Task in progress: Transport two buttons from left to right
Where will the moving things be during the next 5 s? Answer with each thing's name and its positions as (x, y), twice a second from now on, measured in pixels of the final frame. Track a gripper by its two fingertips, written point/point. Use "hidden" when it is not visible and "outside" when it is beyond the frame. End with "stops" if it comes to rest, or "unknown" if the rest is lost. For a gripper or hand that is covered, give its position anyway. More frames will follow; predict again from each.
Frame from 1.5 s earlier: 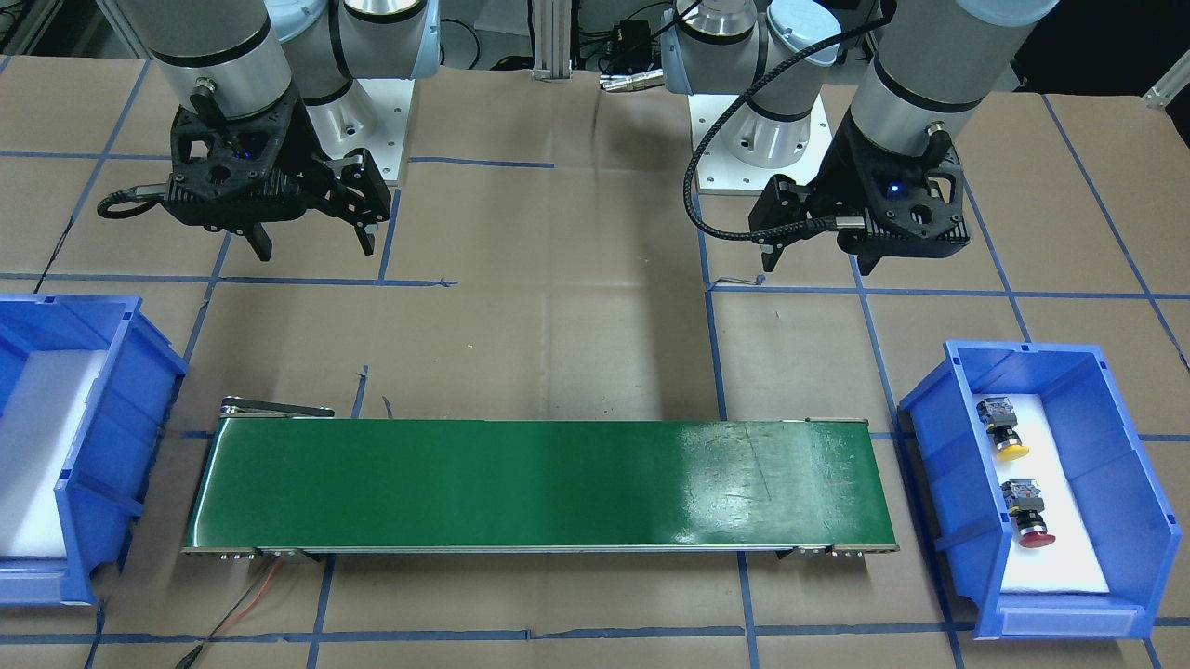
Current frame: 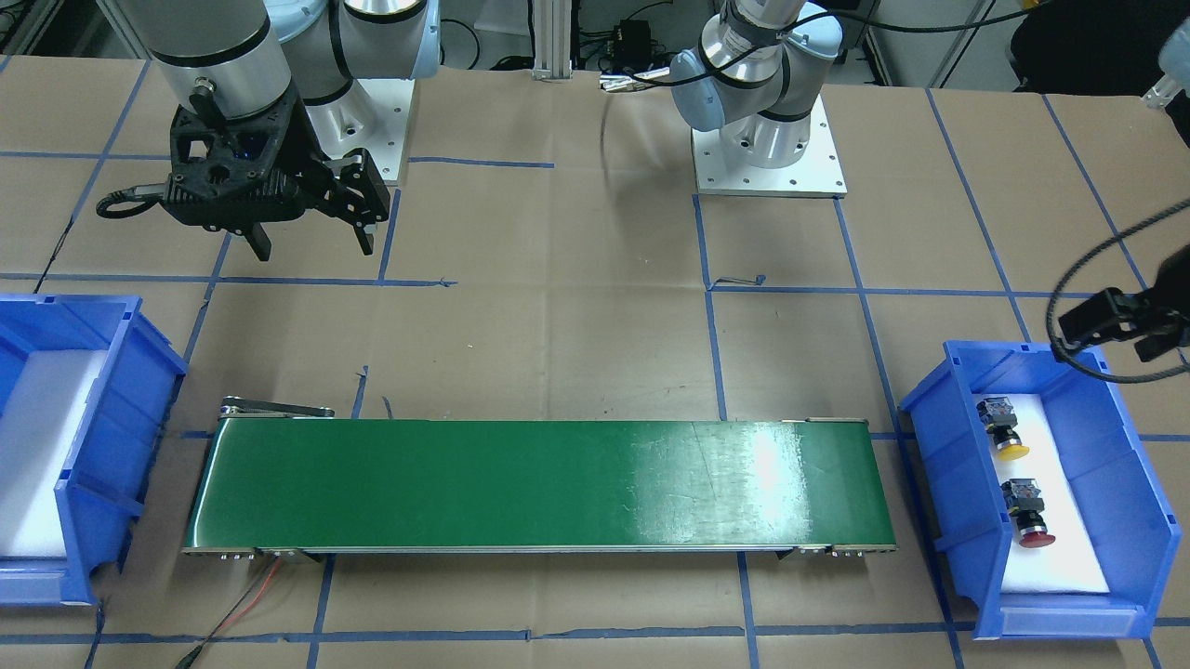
yellow push button: (1002, 429) (1002, 429) (1002, 429) (1002, 429) (1007, 427) (1023, 422) (1038, 417) (1056, 413) (1003, 427) (950, 442) (855, 465)
robot's left gripper: (1144, 364)/(1067, 364) (1126, 396)/(1055, 395) (1083, 414)/(1018, 414) (1044, 410)/(983, 411) (1029, 414)/(971, 416) (1014, 419)/(975, 420) (1022, 418)/(996, 419) (1086, 399)/(1056, 399) (1073, 419)/(1037, 415) (920, 432)/(884, 428) (841, 458)/(809, 456)

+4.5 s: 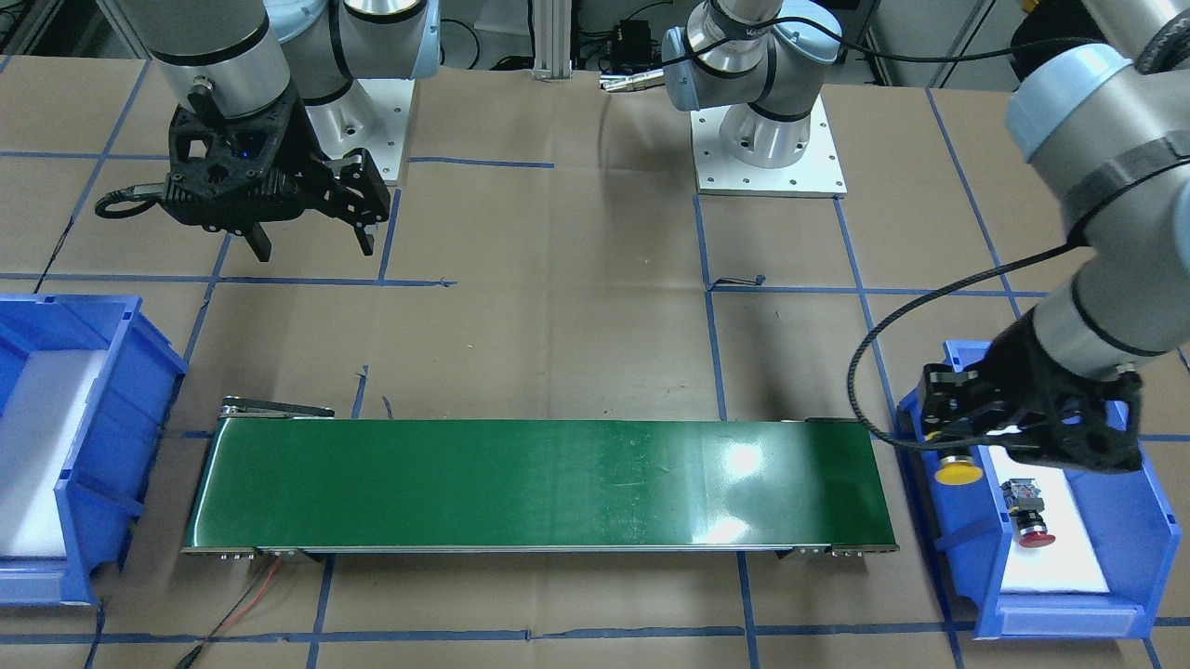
yellow push button: (950, 442) (855, 465) (810, 475) (798, 477) (777, 475) (757, 474) (736, 472) (719, 472) (705, 472) (682, 472) (659, 472)
robot's left gripper: (921, 432)/(885, 428) (841, 458)/(809, 456) (818, 459)/(787, 458) (839, 459)/(785, 460) (900, 418)/(816, 418) (950, 400)/(861, 401) (1039, 410)/(954, 410) (1117, 423)/(1036, 419) (1126, 453)/(1049, 449) (1100, 492)/(1028, 488) (1069, 512)/(1001, 508)

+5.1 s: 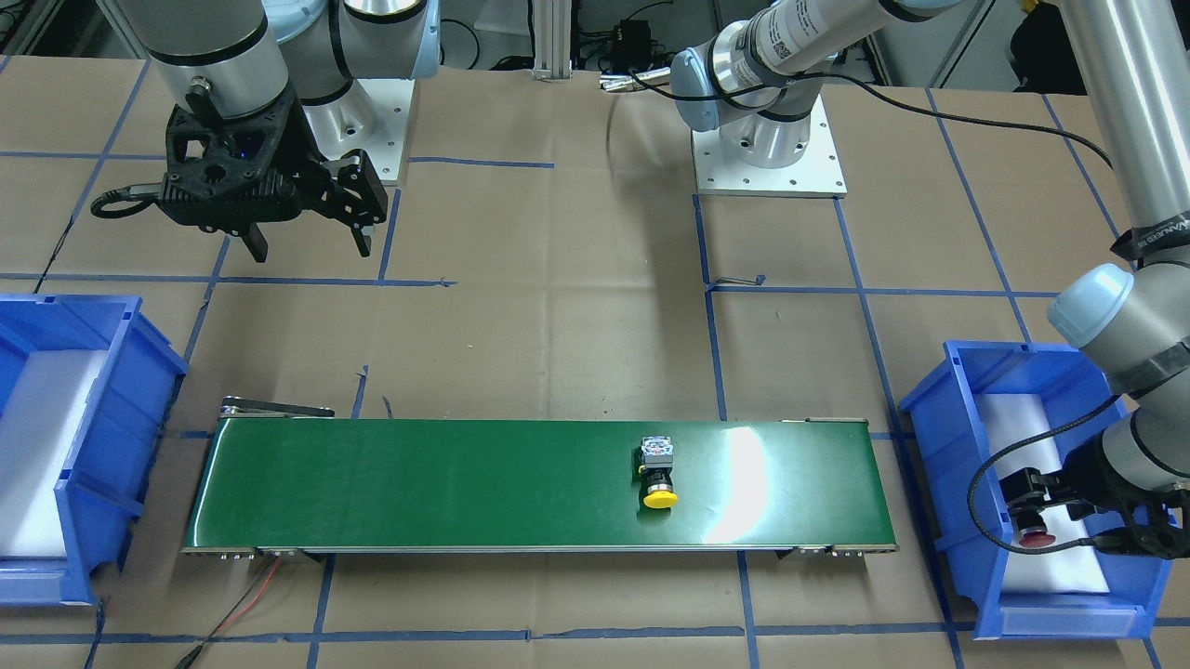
yellow push button: (656, 472) (640, 472) (624, 472) (605, 472) (582, 472) (559, 472) (538, 472) (519, 472) (499, 472) (480, 472) (465, 472)
red push button: (1028, 513) (1041, 506) (1053, 498) (1038, 486) (991, 467) (944, 448) (896, 442) (853, 454) (837, 464) (821, 473) (807, 475)
robot's left gripper: (1067, 512)/(999, 509) (1046, 514)/(998, 511) (1055, 501)/(1025, 499) (1116, 453)/(1082, 451) (1094, 438)/(1056, 433) (988, 444)/(948, 433) (904, 438)/(865, 427) (863, 455)/(829, 450) (839, 470)/(807, 466) (837, 471)/(803, 468) (886, 475)/(808, 466)
robot's right gripper: (364, 251)/(270, 256) (362, 251)/(268, 256) (362, 251)/(268, 256) (362, 251)/(268, 256) (362, 251)/(268, 256) (362, 252)/(268, 257) (362, 252)/(268, 257) (362, 251)/(268, 257) (364, 260)/(271, 266) (363, 335)/(268, 340) (367, 425)/(272, 431)

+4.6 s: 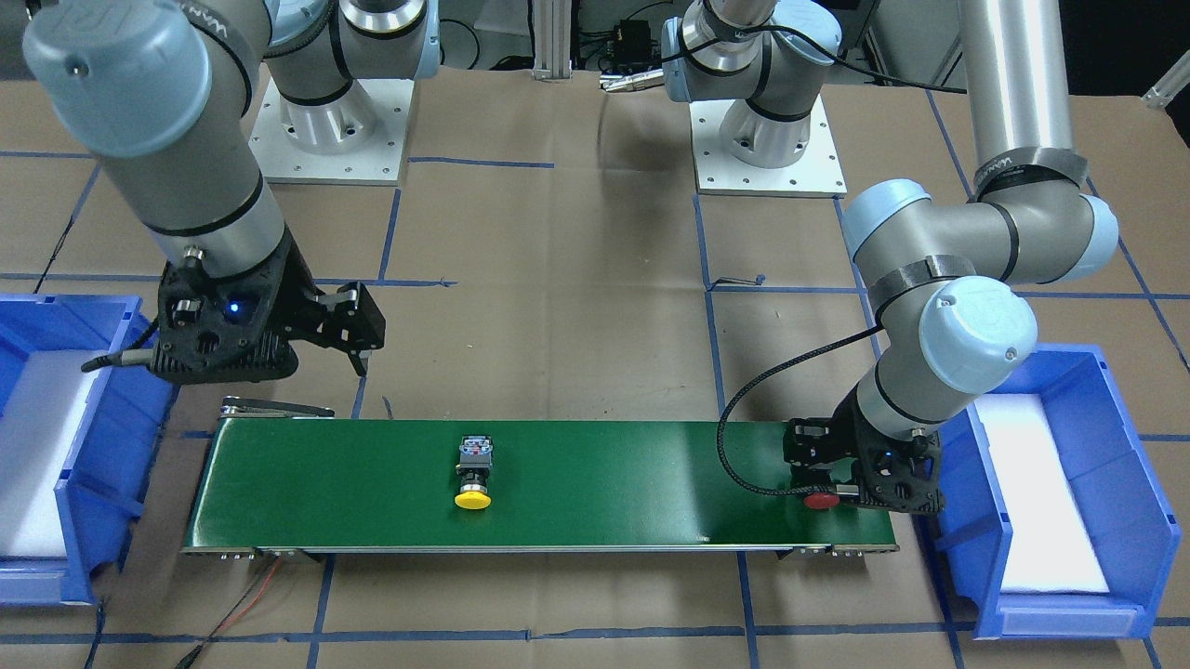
yellow push button: (474, 472) (461, 472) (441, 472) (417, 472) (398, 472) (376, 472) (355, 469) (270, 472) (128, 482) hidden hidden
red push button: (816, 476) (803, 474) (784, 473) (761, 472) (744, 472) (721, 473) (701, 474) (684, 474) (666, 474) (649, 474) (632, 474)
robot's left gripper: (845, 474)/(803, 469) (896, 466)/(815, 457) (916, 370)/(829, 361) (866, 281)/(779, 274) (851, 255)/(766, 247) stops
robot's right gripper: (362, 365)/(266, 371) (371, 435)/(278, 441) (389, 455)/(302, 459) (396, 460)/(312, 464) (401, 467)/(321, 470) (407, 475)/(330, 478) (390, 473)/(331, 476) (320, 468)/(284, 468) (168, 485)/(125, 487) outside outside

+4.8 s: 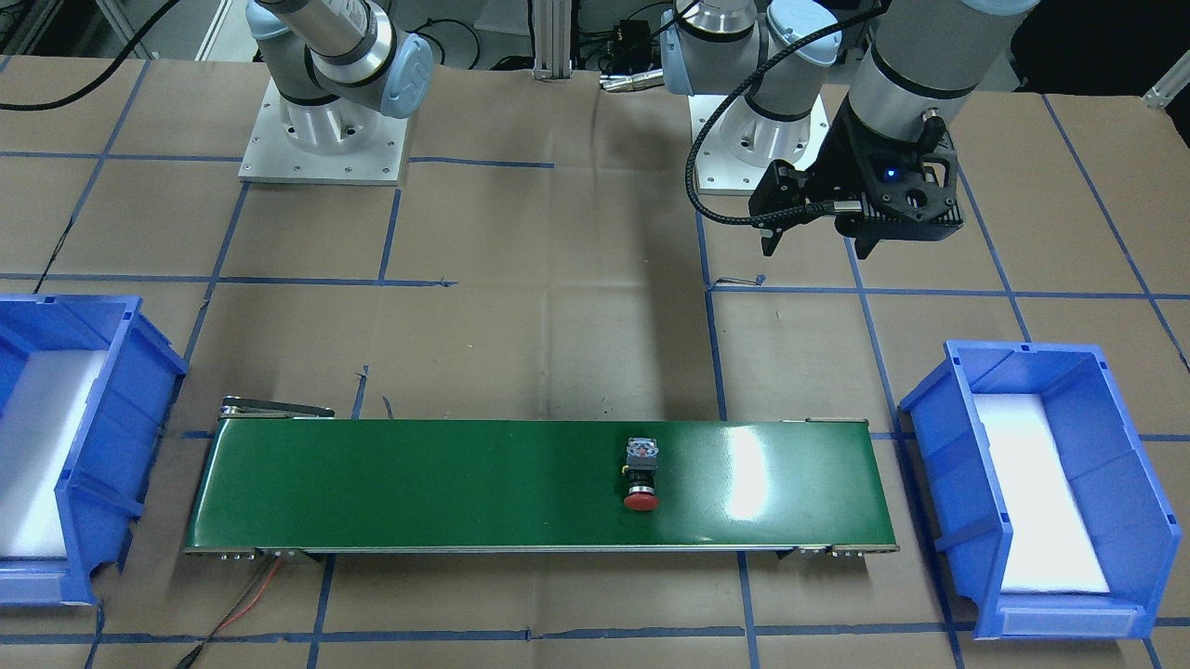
red push button: (640, 474) (622, 474) (604, 474) (585, 474) (568, 474) (550, 474) (533, 474) (515, 474) (500, 474) (482, 474) (463, 474)
robot's right gripper: outside (18, 414)/outside (76, 404)/(43, 412) (92, 398)/(61, 404) (106, 392)/(65, 399) (95, 390)/(23, 401) (22, 401)/outside (51, 445)/outside (266, 430)/(163, 433) (367, 381)/(273, 387) (380, 404)/(293, 409)

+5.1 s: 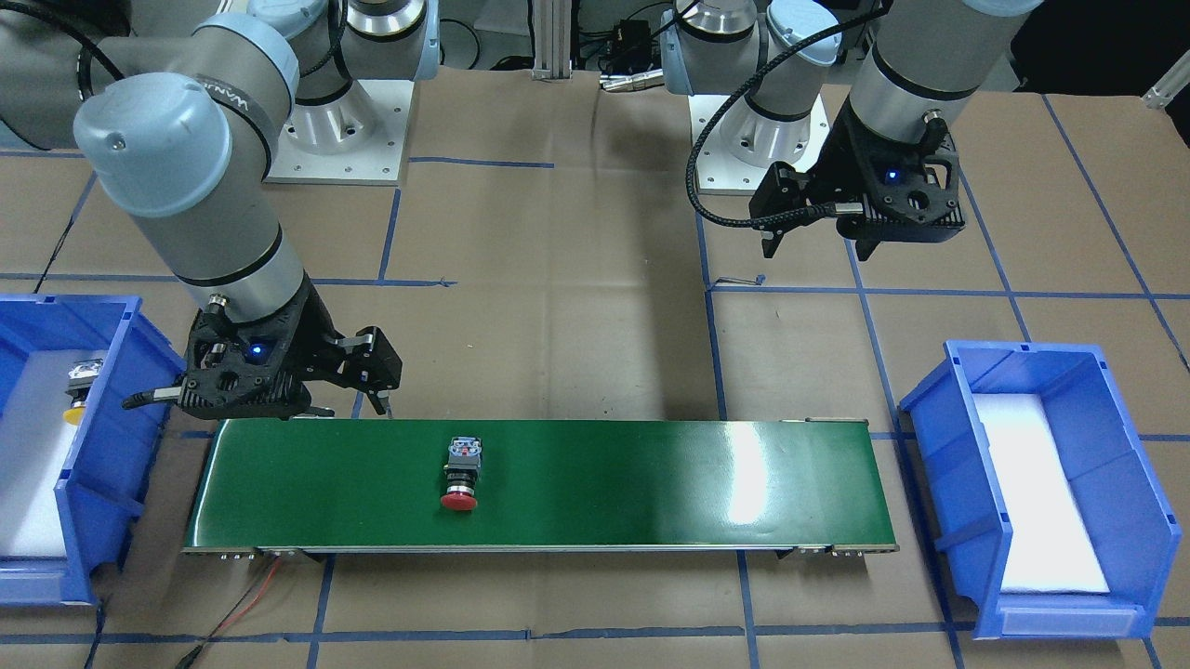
red push button: (461, 474) (443, 474) (424, 474) (405, 474) (386, 475) (366, 475) (292, 470) (130, 456) (63, 463) (37, 478) (12, 494)
robot's right gripper: (381, 405)/(294, 410) (388, 413)/(306, 416) (393, 427)/(313, 428) (394, 440)/(316, 441) (402, 454)/(327, 454) (400, 470)/(333, 470) (344, 469)/(311, 468) (184, 456)/(144, 455) (3, 459)/outside outside (30, 496)/outside

